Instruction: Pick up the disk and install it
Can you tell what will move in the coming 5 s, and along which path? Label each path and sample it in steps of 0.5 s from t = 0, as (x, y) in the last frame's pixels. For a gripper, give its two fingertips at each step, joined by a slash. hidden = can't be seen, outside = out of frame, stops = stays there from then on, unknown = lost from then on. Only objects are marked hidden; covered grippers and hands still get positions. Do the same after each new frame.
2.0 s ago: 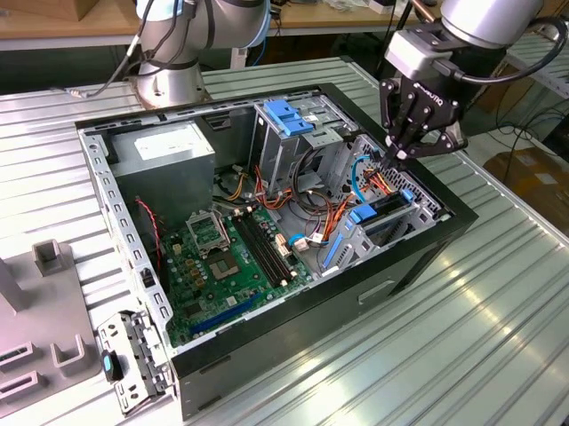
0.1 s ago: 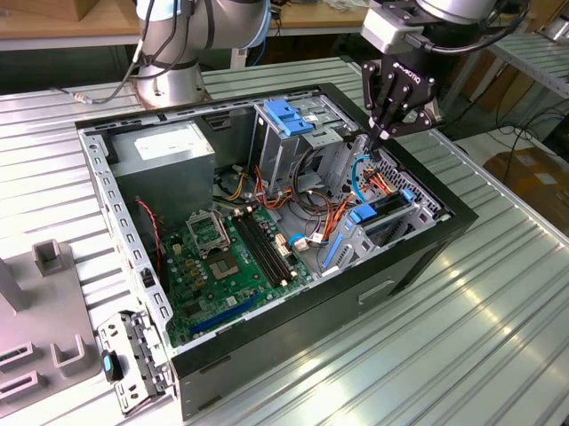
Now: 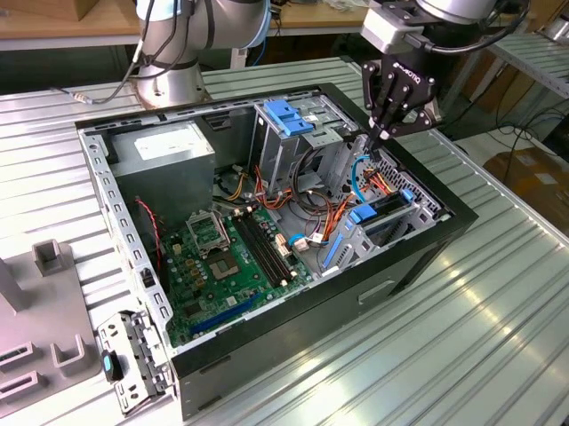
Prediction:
gripper: (376, 145)/(376, 145) (371, 141)/(380, 150) (369, 141)/(378, 150) (367, 146)/(376, 155) (369, 151)/(379, 160) (370, 156)/(379, 164) (373, 162)/(376, 164) (376, 167)/(377, 167) (375, 169)/(382, 174) (378, 172)/(381, 174) (378, 173)/(381, 175)

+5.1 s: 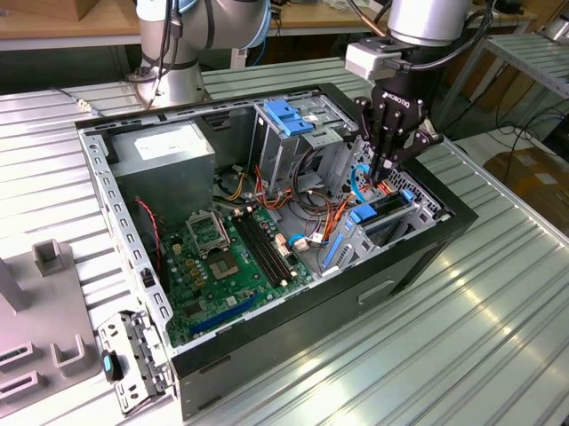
gripper: (379, 174)/(382, 176) (382, 179)/(385, 181) (385, 185)/(388, 187) (385, 187)/(388, 189) (385, 188)/(388, 190) (386, 191)/(389, 194) (387, 194)/(390, 197) (387, 196)/(390, 198) (387, 198)/(389, 200) (387, 197)/(389, 200) (389, 189)/(396, 195)

